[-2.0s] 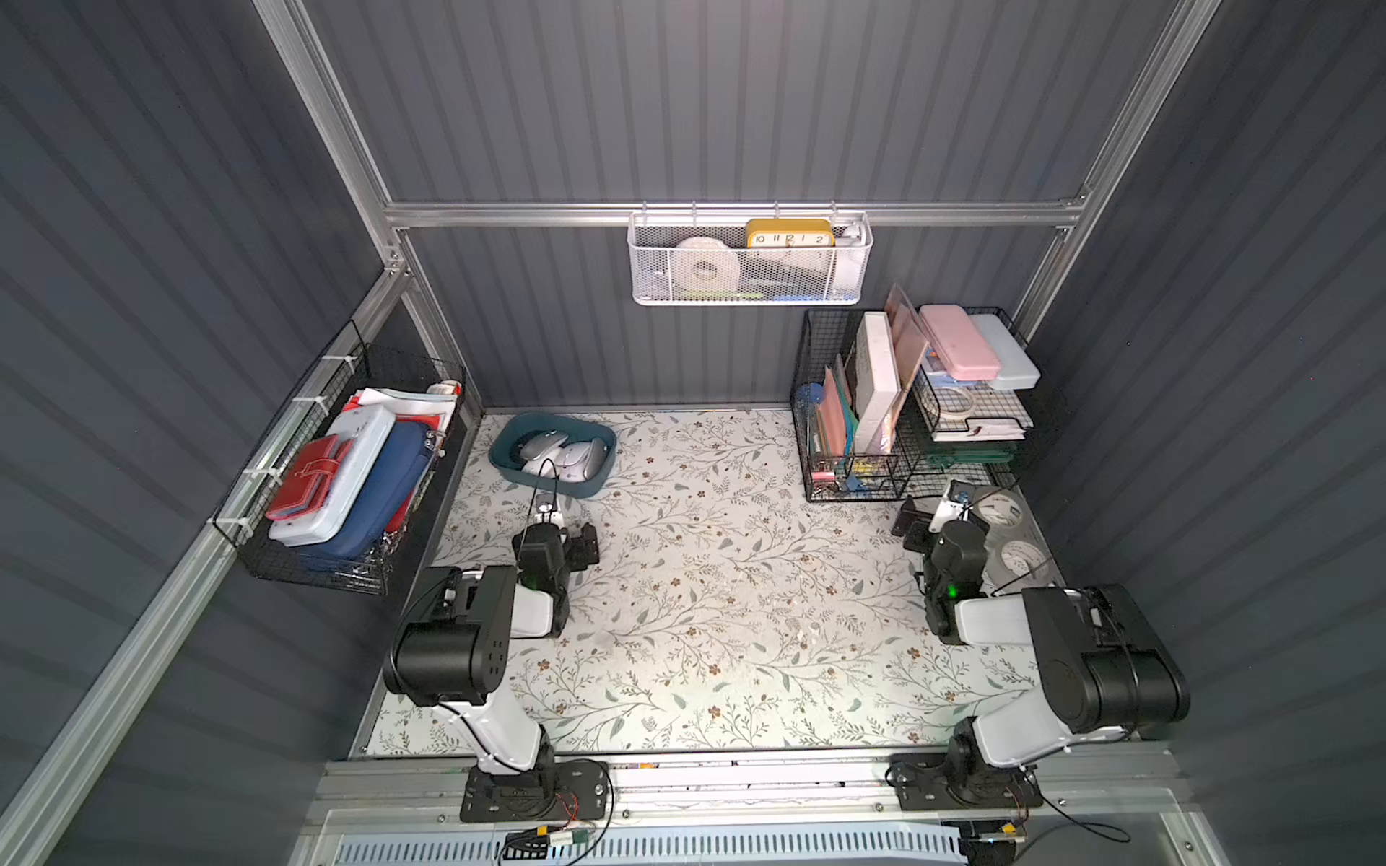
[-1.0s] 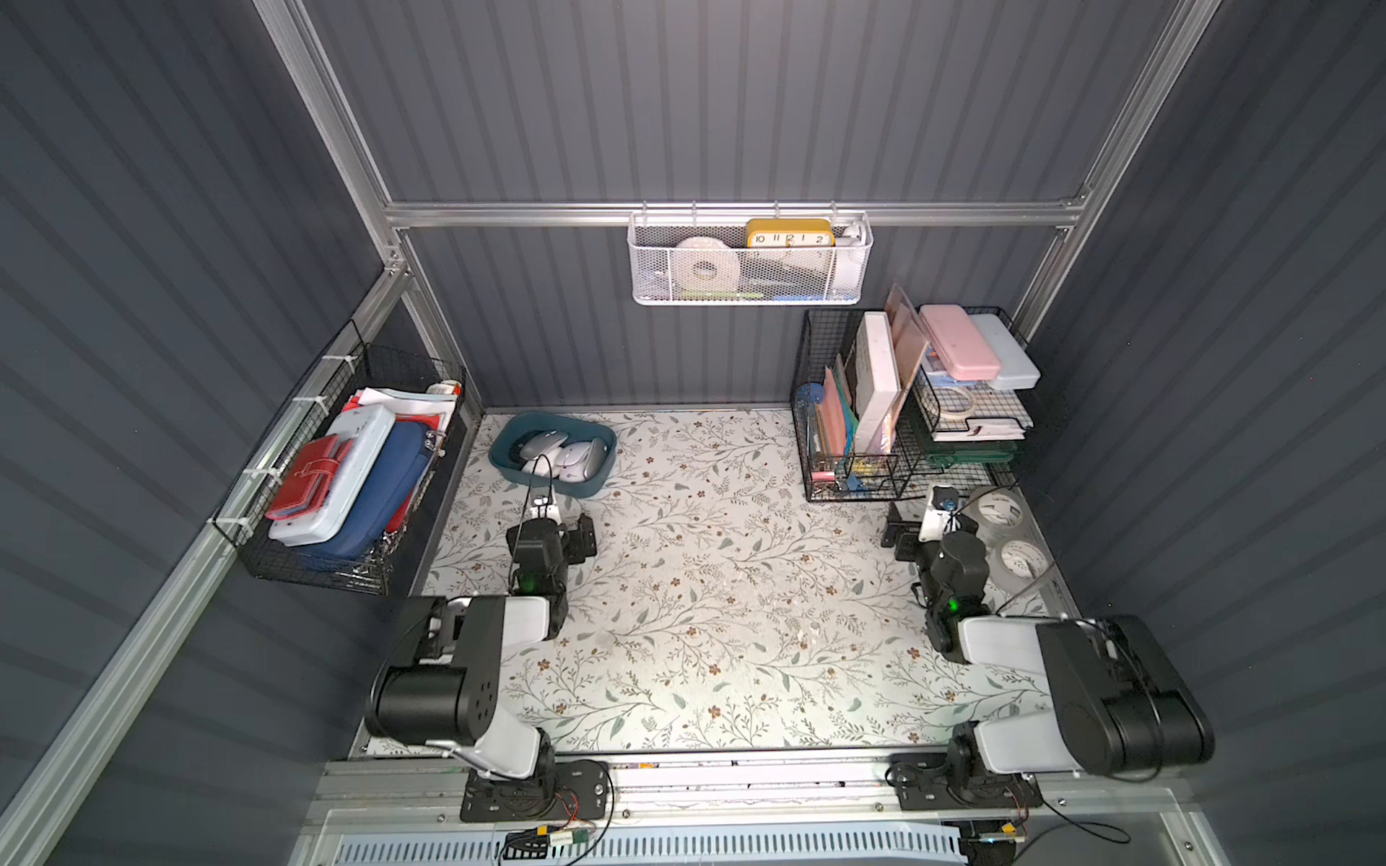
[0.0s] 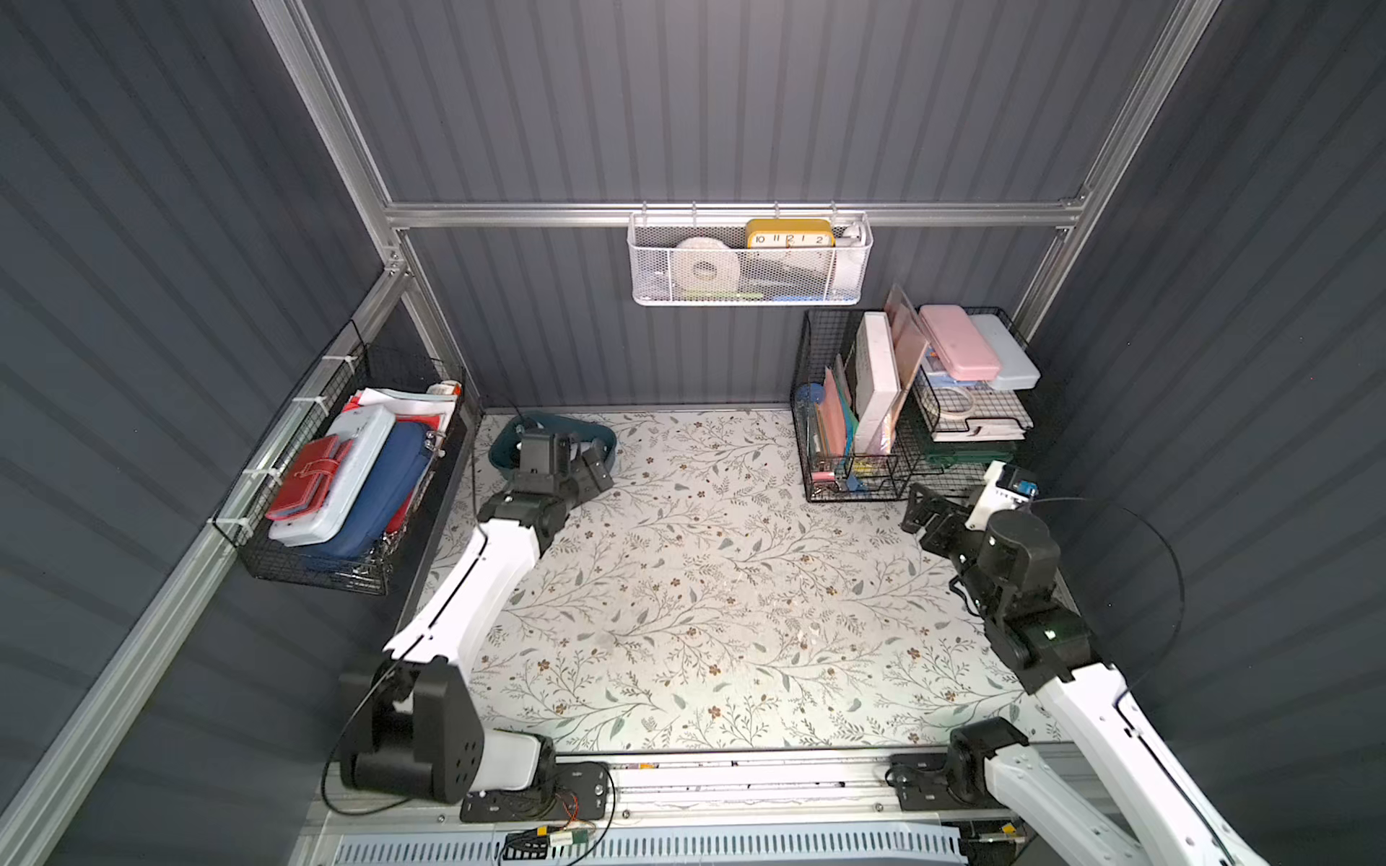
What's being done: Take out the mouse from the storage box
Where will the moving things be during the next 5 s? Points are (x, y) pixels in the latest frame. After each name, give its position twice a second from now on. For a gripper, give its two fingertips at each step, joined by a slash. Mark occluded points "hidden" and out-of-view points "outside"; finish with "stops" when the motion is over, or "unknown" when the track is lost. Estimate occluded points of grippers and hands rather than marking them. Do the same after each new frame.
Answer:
teal storage box: (552, 452) (552, 452) (552, 452) (555, 452) (575, 449) (625, 457) (689, 491) (742, 532) (758, 554) stops
silver mouse: hidden hidden hidden hidden (580, 435) (619, 443) (689, 476) (750, 516) (769, 537) stops
pale lavender-white mouse: hidden hidden hidden hidden (600, 457) (633, 469) (692, 507) (742, 551) (756, 574) stops
silver mouse: hidden hidden hidden hidden (606, 468) (637, 481) (693, 523) (736, 572) (743, 591) stops
small white mouse: hidden hidden hidden hidden hidden hidden (684, 514) (732, 557) (743, 576) stops
plain white mouse: hidden hidden hidden hidden (583, 446) (618, 454) (683, 487) (737, 527) (756, 546) stops
black mouse: hidden hidden hidden hidden hidden hidden (688, 465) (754, 503) (773, 524) hidden hidden
robot's left gripper: (549, 492)/(597, 467) (573, 488)/(607, 458) (568, 495)/(592, 468) (573, 499)/(590, 478) (575, 493)/(584, 482) (594, 493)/(597, 490) (660, 532)/(663, 531) (699, 559)/(702, 559) (697, 562)/(715, 566) (690, 582)/(713, 581) (704, 572)/(706, 572)
robot's right gripper: (913, 486)/(966, 507) (858, 496)/(912, 506) (856, 500)/(910, 508) (856, 503)/(910, 512) (856, 509)/(910, 518) (858, 508)/(912, 519) (849, 517)/(903, 525) (799, 531)/(849, 523) (775, 554)/(822, 538) (763, 553)/(806, 533) (764, 552)/(805, 532)

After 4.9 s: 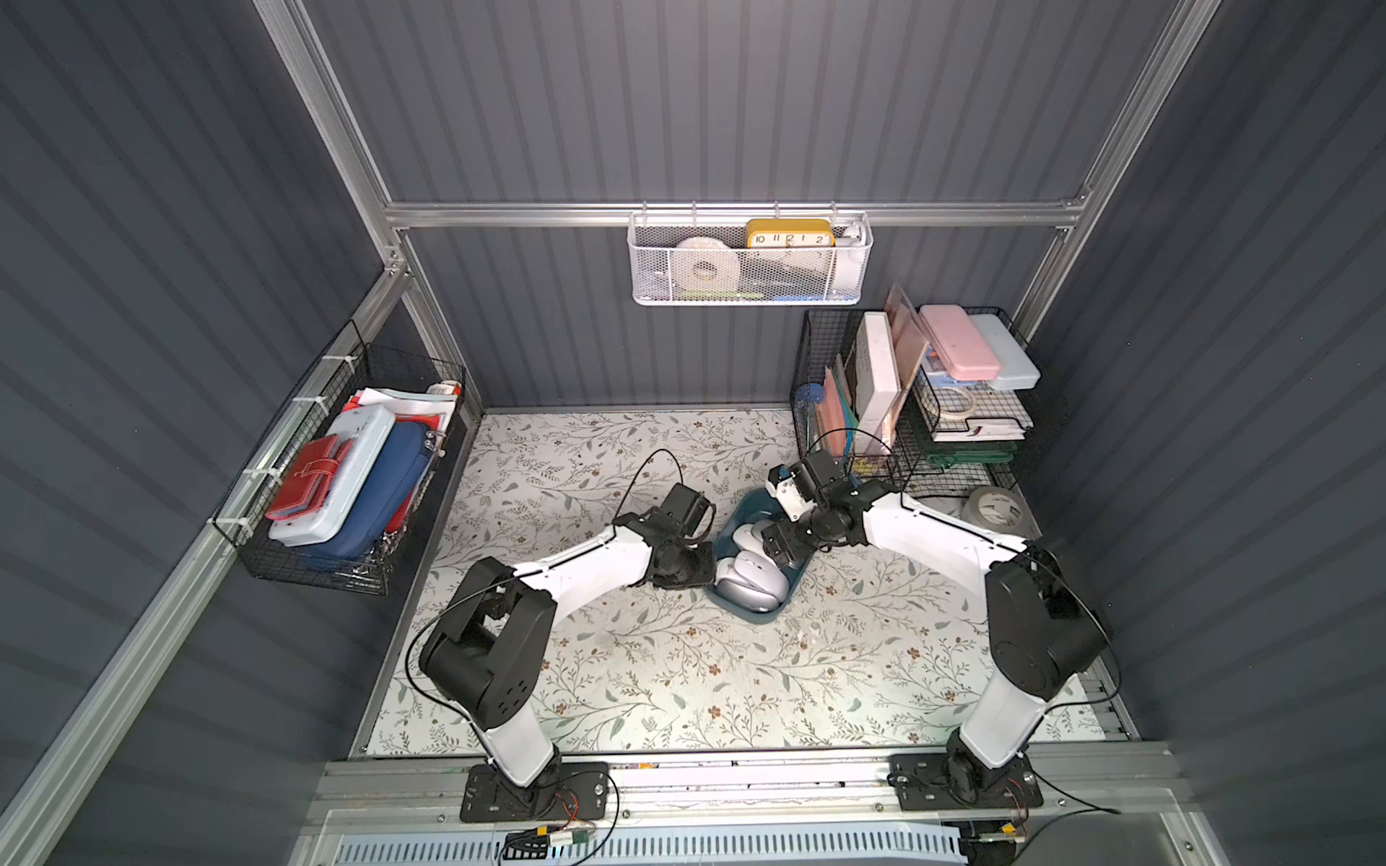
silver mouse: (769, 537) (779, 537) (784, 535) (784, 535) (784, 535) (784, 535) (798, 532) (849, 536) (872, 559) stops
robot's left gripper: (703, 578)/(708, 577) (704, 547)/(707, 548) (705, 538)/(707, 539) (693, 534)/(711, 539) (668, 534)/(715, 542) (666, 532)/(714, 540) (661, 532)/(711, 536) (657, 549)/(707, 546) (666, 563)/(714, 557) (679, 574)/(719, 566) (695, 584)/(722, 577)
robot's right gripper: (764, 552)/(805, 531) (764, 553)/(806, 532) (773, 552)/(813, 536) (765, 544)/(800, 530) (763, 548)/(795, 535) (765, 548)/(792, 538) (771, 536)/(799, 526) (820, 523)/(853, 518) (858, 550)/(893, 554) (851, 563)/(885, 568) (846, 551)/(887, 557)

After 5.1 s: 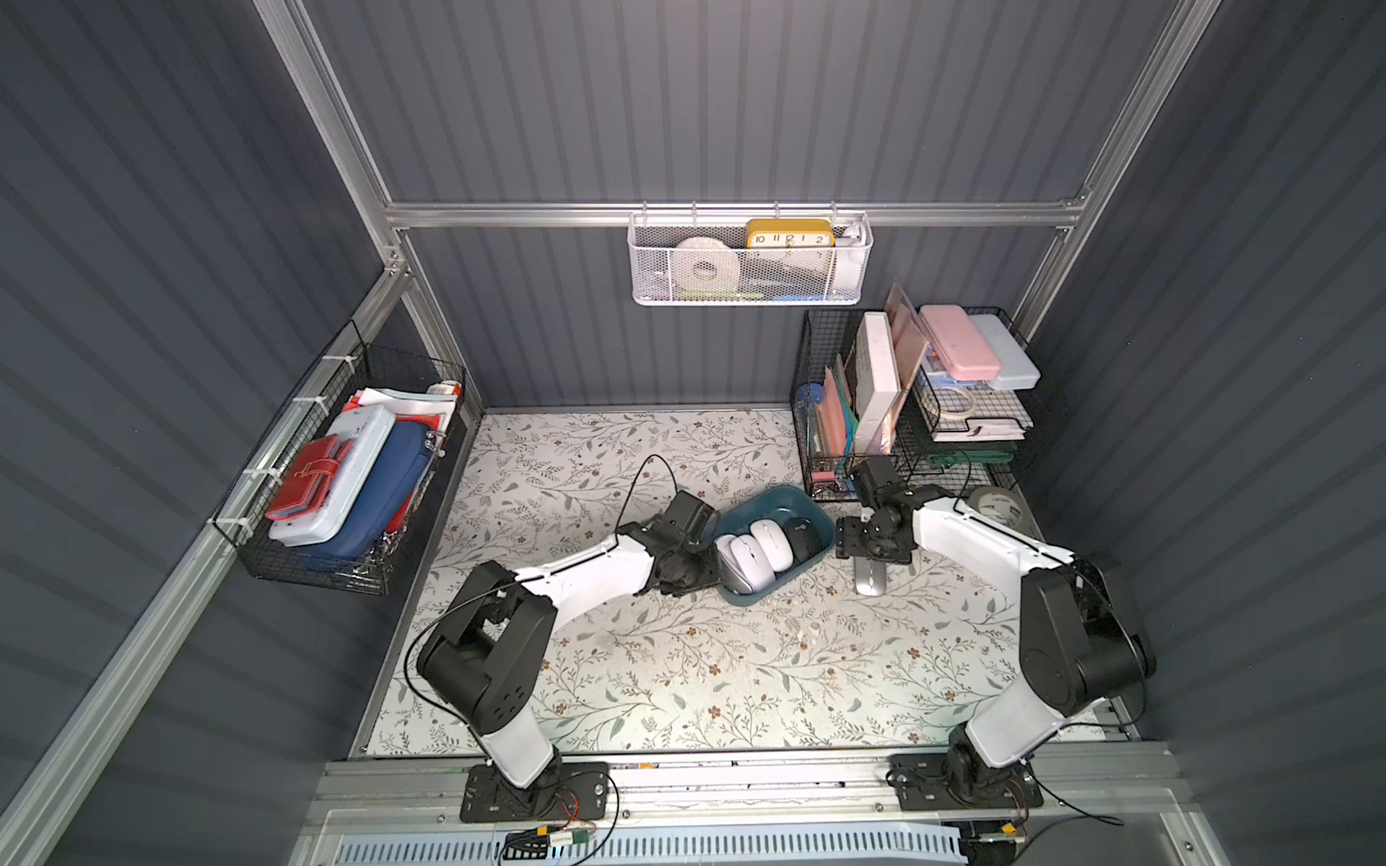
teal storage box: (767, 543) (777, 552) (771, 572) stops
pale lavender-white mouse: (749, 561) (758, 565) (747, 576) (740, 576) (739, 576) (738, 576) (743, 572) (751, 565) (838, 587) (875, 632) (866, 639)
plain white mouse: (771, 543) (784, 554) (782, 578) (774, 575) stops
black mouse: (801, 537) (816, 554) (812, 587) stops
robot's left gripper: (701, 581)/(722, 575) (712, 564)/(719, 563) (699, 563)/(708, 563) (682, 571)/(699, 569) (666, 571)/(700, 566) (661, 574)/(699, 567) stops
robot's right gripper: (840, 549)/(881, 552) (797, 551)/(839, 546) (762, 558)/(804, 554) (723, 564)/(764, 561) (721, 570)/(764, 569) (718, 568)/(755, 568) (718, 576)/(750, 575) (733, 551)/(767, 549) (820, 558)/(857, 561) (858, 612)/(896, 618) (853, 623)/(888, 630)

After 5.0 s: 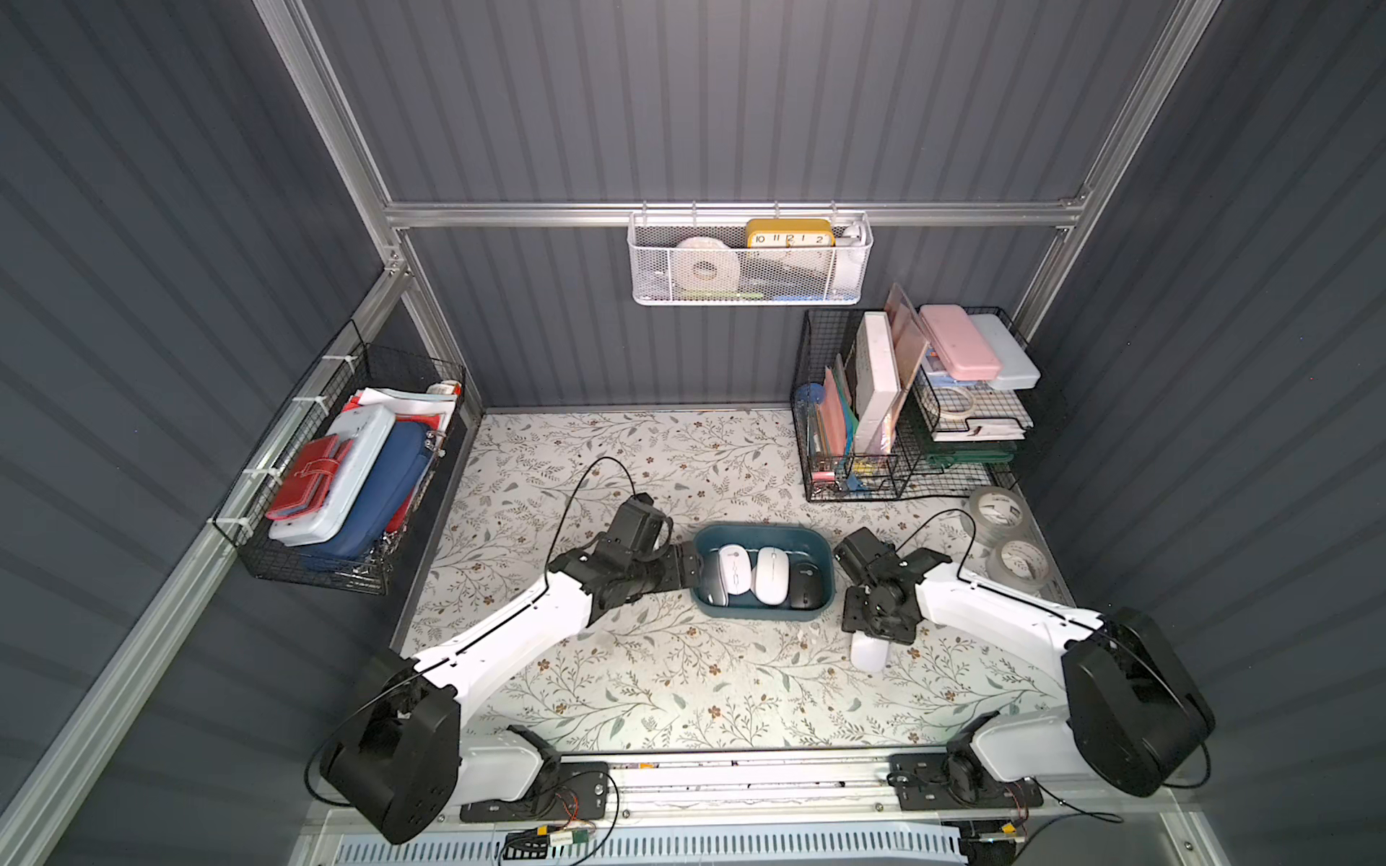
silver mouse: (715, 578) (715, 578) (715, 578) (715, 578) (715, 578) (715, 578) (715, 578) (715, 578) (716, 576) (719, 572) (683, 549)
robot's left gripper: (651, 572)/(700, 564) (660, 561)/(708, 554) (699, 563)/(742, 560) (703, 568)/(738, 567) (701, 573)/(730, 572) (705, 573)/(724, 573) (705, 569)/(719, 570) (704, 570)/(720, 570) (702, 578)/(716, 579) (710, 562)/(724, 562) (674, 533)/(688, 533)
robot's right gripper: (853, 623)/(888, 630) (849, 624)/(887, 632) (850, 607)/(892, 618) (846, 589)/(888, 601) stops

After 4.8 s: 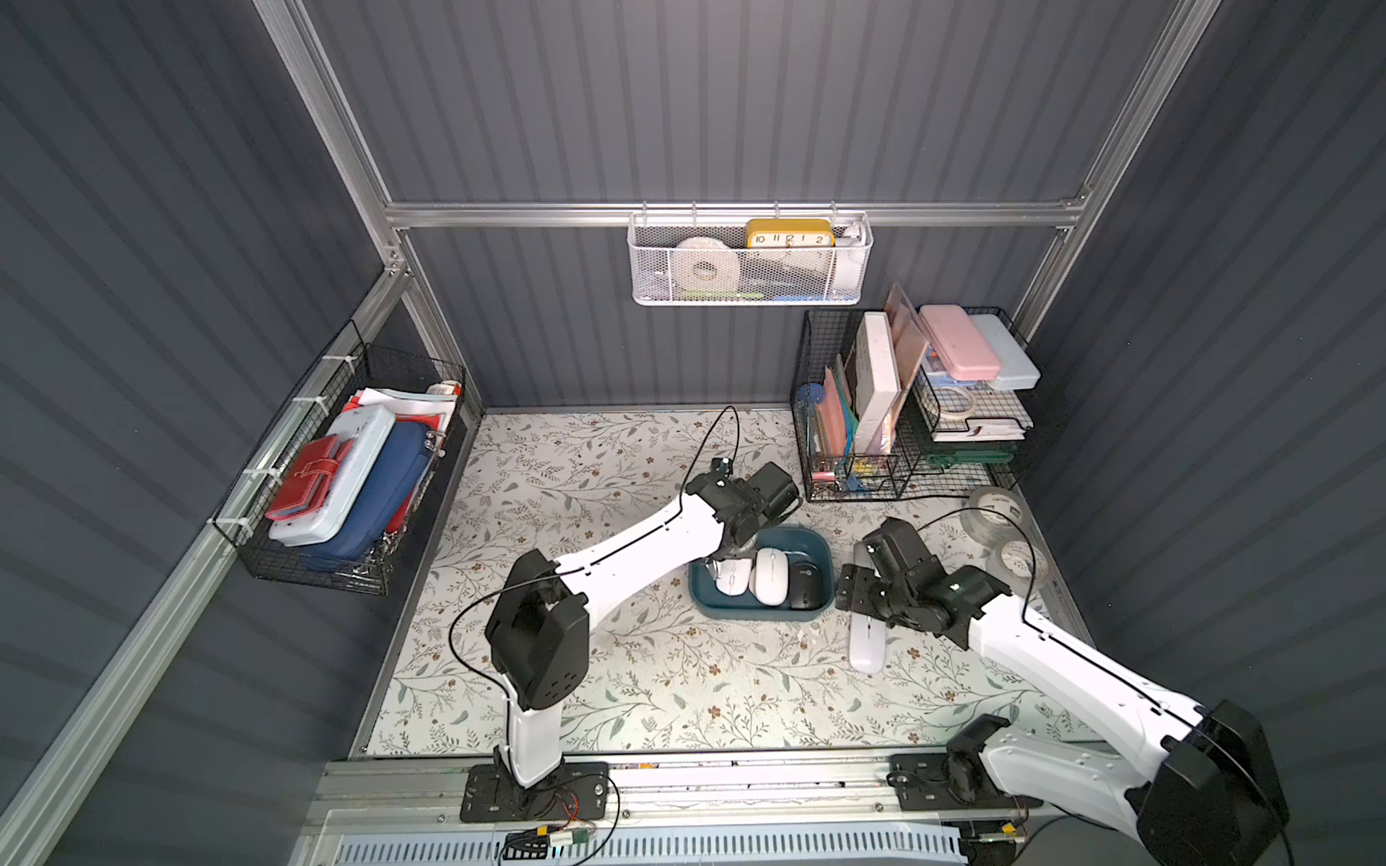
silver mouse: (715, 550) (637, 548) (629, 559) (624, 567) (626, 572) (626, 572) hidden (626, 572) stops
robot's left gripper: (704, 539)/(719, 539) (622, 538)/(637, 537) (610, 556)/(623, 556) (614, 558)/(628, 559) (615, 563)/(643, 563) (599, 565)/(645, 556) stops
robot's right gripper: (836, 588)/(880, 600) (834, 589)/(879, 600) (834, 588)/(879, 599) (834, 588)/(879, 599) (828, 586)/(874, 595) (761, 560)/(808, 562) (722, 557)/(769, 555) (712, 565)/(757, 562) (706, 571)/(749, 567) (705, 575)/(742, 571) (713, 563)/(747, 560)

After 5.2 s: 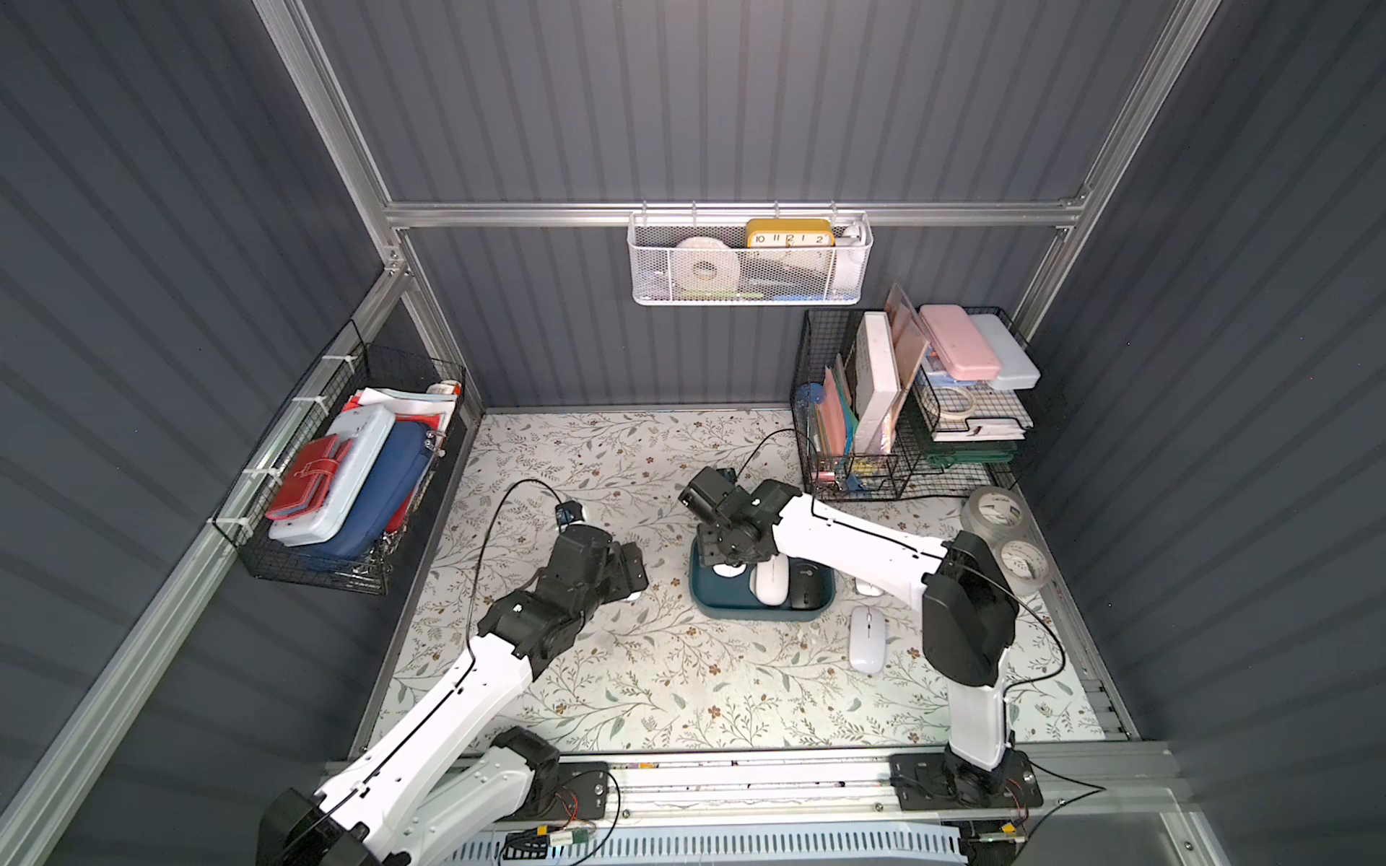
small white mouse: (730, 554) (693, 604) (654, 637) stops
robot's left gripper: (582, 569)/(637, 554) (535, 575)/(592, 551) (509, 572)/(567, 542) (514, 572)/(572, 542) (515, 571)/(573, 542) (523, 559)/(580, 531) (613, 544)/(664, 526) (733, 556)/(786, 554) (740, 561)/(793, 568) (740, 576)/(791, 585) (737, 578)/(782, 587)
robot's right gripper: (707, 552)/(743, 548) (667, 608)/(703, 594) (632, 646)/(665, 627) (627, 657)/(659, 637) (632, 659)/(670, 635) (666, 596)/(711, 576) (754, 562)/(810, 554) (836, 550)/(896, 563) (832, 558)/(892, 570) stops

